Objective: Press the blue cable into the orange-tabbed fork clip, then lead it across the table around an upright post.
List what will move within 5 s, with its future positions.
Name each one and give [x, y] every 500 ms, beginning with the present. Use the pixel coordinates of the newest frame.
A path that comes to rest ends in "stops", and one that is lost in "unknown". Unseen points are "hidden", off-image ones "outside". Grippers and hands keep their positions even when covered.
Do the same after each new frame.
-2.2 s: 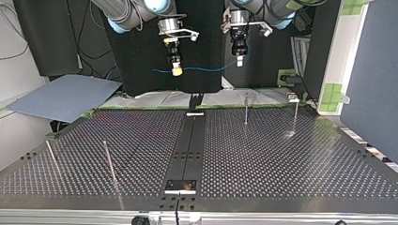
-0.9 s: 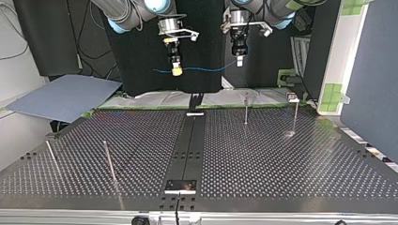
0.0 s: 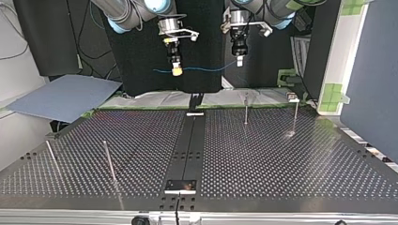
blue cable: [210, 70] [210, 69] [211, 64] [211, 63] [213, 65] [215, 68] [220, 73] [225, 78] [228, 81] [228, 85] [226, 90]
robot's left gripper: [240, 65] [237, 61] [236, 60] [236, 60] [236, 60] [241, 62] [252, 60] [255, 70] [257, 80] [262, 85] [260, 92]
robot's right gripper: [178, 72] [180, 69] [182, 61] [182, 61] [182, 61] [185, 71] [190, 76] [197, 78] [199, 77] [199, 86] [195, 90]

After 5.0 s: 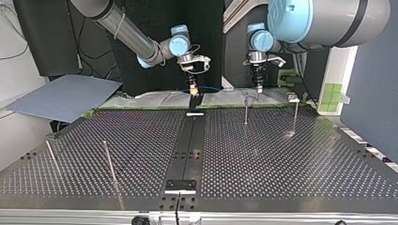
blue cable: [226, 91] [225, 94] [225, 96] [225, 98] [224, 99] [223, 101] stops
robot's left gripper: [260, 92] [261, 95] [262, 93] [259, 97] [260, 105] [263, 110] [262, 110] [264, 108] [264, 105] [259, 97] [256, 97]
robot's right gripper: [194, 90] [191, 93] [191, 93] [192, 93] [190, 95] [185, 102] stops

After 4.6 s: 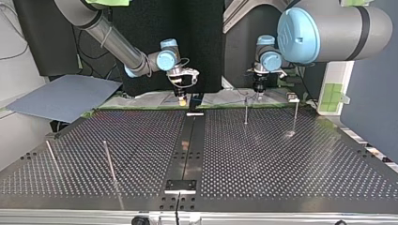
robot's left gripper: [258, 96] [255, 95] [251, 88] [250, 89] [249, 88] [249, 88] [245, 87] [240, 91] [239, 93] [240, 98] [238, 100]

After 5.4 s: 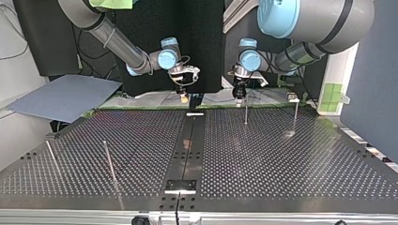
blue cable: [216, 101] [216, 101] [216, 101] [215, 104] [214, 106] [212, 109] [208, 114] [202, 122] [196, 133] [190, 143] [178, 152]
robot's left gripper: [237, 104] [239, 104] [240, 104] [234, 103] [228, 107] [224, 110] [221, 112] [218, 127] [214, 139] [209, 149] [203, 163]
robot's right gripper: [185, 98] [185, 98] [185, 98] [185, 98] [181, 106] [180, 112] [176, 122] [171, 132] [162, 143] [153, 151] [135, 159]

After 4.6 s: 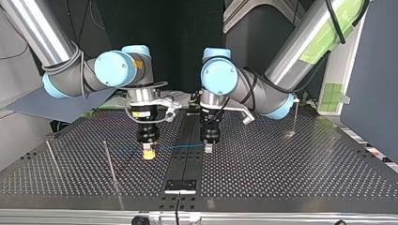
blue cable: [189, 145] [176, 154] [163, 162] [149, 171] [135, 174] [122, 177] [109, 179] [103, 176] [105, 168] [110, 164] [114, 162]
robot's left gripper: [209, 152] [201, 165] [193, 178] [176, 175] [160, 188] [143, 180] [128, 186] [123, 181] [130, 171] [137, 162] [139, 158]
robot's right gripper: [150, 152] [133, 161] [109, 171] [98, 169] [85, 170] [73, 171] [63, 171] [54, 171] [54, 168] [57, 164] [66, 156]

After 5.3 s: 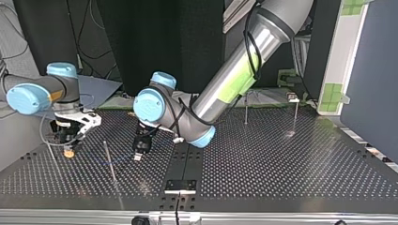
blue cable: [115, 161] [120, 159] [121, 157] [120, 155] [120, 155] [120, 155] [119, 155] [117, 156] [120, 155] stops
robot's right gripper: [74, 149] [90, 136] [100, 121] [106, 114] [104, 110] [105, 101] [106, 92] [106, 87] [104, 88] [103, 89] [100, 93]

